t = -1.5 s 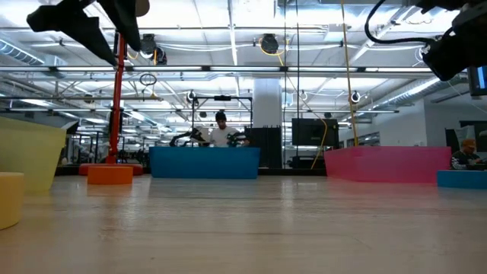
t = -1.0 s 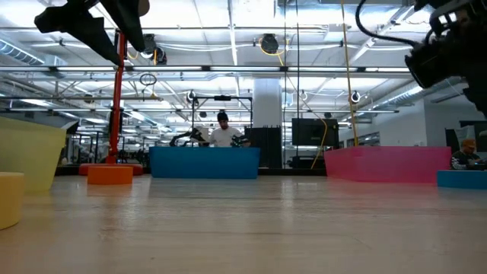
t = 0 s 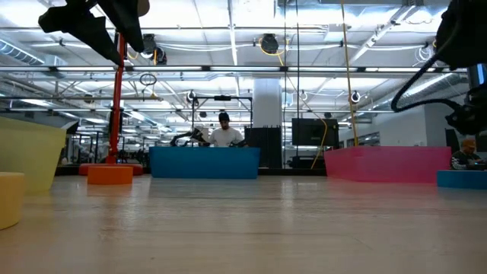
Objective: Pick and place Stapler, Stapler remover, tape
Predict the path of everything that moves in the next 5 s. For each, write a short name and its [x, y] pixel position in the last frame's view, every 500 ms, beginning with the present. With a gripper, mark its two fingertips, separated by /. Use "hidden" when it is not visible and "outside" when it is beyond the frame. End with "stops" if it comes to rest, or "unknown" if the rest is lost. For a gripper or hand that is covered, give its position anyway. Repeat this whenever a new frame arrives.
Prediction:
green tape roll: hidden hidden hidden hidden hidden [422, 128] [320, 57] [279, 15] [270, 2] stops
robot's left gripper: [123, 68]/[143, 57] [123, 68]/[143, 57] [123, 68]/[142, 57] [121, 68]/[140, 58] [121, 68]/[140, 58] [125, 67]/[145, 54] [204, 28]/outside [249, 10]/outside [273, 7]/outside [282, 12]/outside [282, 11]/outside
robot's right gripper: outside outside outside outside outside [447, 150]/[454, 155] [297, 49]/[298, 58] [264, 0]/[264, 10] outside/[262, 6] [265, 0]/[265, 10] [267, 4]/[267, 14]

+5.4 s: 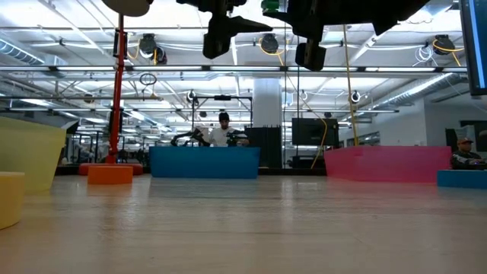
green tape roll: [271, 5] [272, 5] [270, 3] [270, 3] [270, 5] [244, 17] [19, 40] hidden hidden hidden hidden
robot's left gripper: [272, 28]/outside [268, 25]/outside [269, 23]/outside [271, 17]/outside [273, 8]/[274, 2] [252, 17]/[253, 10] [42, 53]/[45, 50] outside outside outside [24, 65]/[33, 59]
robot's right gripper: outside/[266, 10] [267, 3]/[267, 13] [266, 0]/[266, 10] outside/[265, 9] outside/[265, 14] [267, 0]/[266, 32] [267, 16]/[268, 46] stops

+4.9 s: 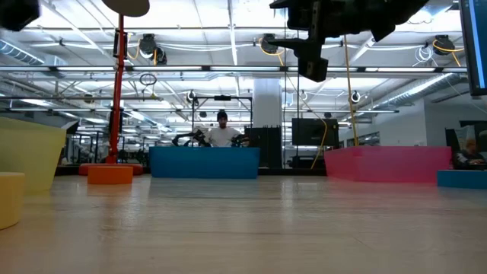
robot's left gripper: outside [95, 89]/[98, 87] [62, 114]/[78, 113] [43, 138]/[66, 138] [92, 137]/[112, 130] [105, 164]/[124, 160] [40, 156]/[60, 159] [25, 153]/[46, 158] [10, 160]/[31, 167] [2, 180]/[21, 189] [9, 181]/[11, 181]
robot's right gripper: [269, 10]/[269, 43] [263, 19]/[264, 48] [261, 15]/[262, 44] [261, 16]/[262, 45] [260, 18]/[261, 46] [258, 22]/[261, 49] [259, 22]/[261, 50] [259, 22]/[261, 50] [261, 21]/[262, 49] [264, 19]/[264, 48] [266, 18]/[265, 47]

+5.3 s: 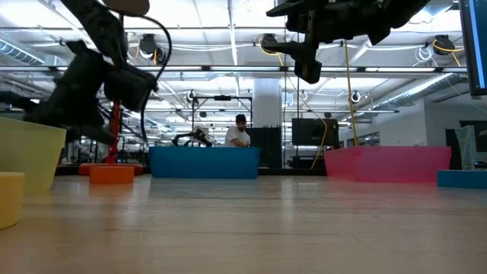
small light teal stapler: hidden [122, 103] [216, 42] [245, 32] [258, 11] [260, 13] [263, 16] [263, 19] [263, 29] [262, 39] hidden
robot's left gripper: [23, 167]/[23, 167] [115, 106]/[115, 106] [221, 32]/[221, 32] [244, 27]/[244, 27] outside [254, 2]/[254, 2] [259, 5]/[259, 5] [259, 7]/[259, 6] [255, 22]/[258, 2] [242, 44]/[248, 16] [233, 65]/[242, 42]
robot's right gripper: [266, 18]/[265, 47] [266, 19]/[265, 48] [263, 13]/[261, 40] [262, 5]/[257, 30] [261, 15]/[259, 39] [261, 15]/[259, 36] [259, 25]/[259, 27] [259, 30]/[259, 30] [260, 34]/[260, 34] [267, 50]/[268, 50] [352, 112]/[352, 112]

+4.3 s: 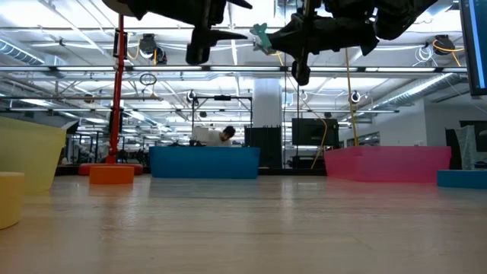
robot's left gripper: [247, 35]/[252, 6] [233, 62]/[242, 37] [233, 67]/[242, 44] [233, 66]/[242, 43] [234, 66]/[242, 43] [233, 69]/[242, 49] [234, 68]/[242, 47] [235, 63]/[243, 42] [236, 60]/[243, 39] [239, 48]/[243, 25] [200, 20]/outside
robot's right gripper: [261, 42]/[261, 42] [306, 83]/[306, 83] [372, 133]/[372, 133] [375, 154]/[375, 154] [372, 150]/[377, 149] [374, 89]/[378, 95] [434, 29]/[433, 40] outside outside outside outside

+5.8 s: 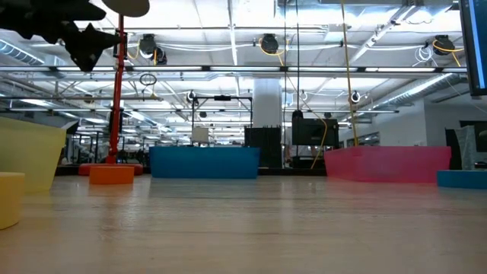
dark metal staple remover: hidden hidden hidden hidden hidden [387, 66] [364, 109] [362, 135] [358, 139] hidden hidden
robot's left gripper: [123, 38]/[108, 14] [119, 43]/[103, 20] [118, 44]/[103, 19] [118, 44]/[103, 19] [117, 47]/[103, 22] [117, 46]/[103, 21] [118, 44]/[104, 20] [115, 34]/[101, 13] [121, 46]/[109, 28] [127, 64]/[116, 46] [129, 65]/[117, 47]
robot's right gripper: outside outside outside outside outside [372, 63]/[372, 66] [355, 106]/[358, 107] [356, 136]/[359, 136] [354, 145]/[357, 145] [359, 162]/[365, 162] [356, 133]/[364, 136]

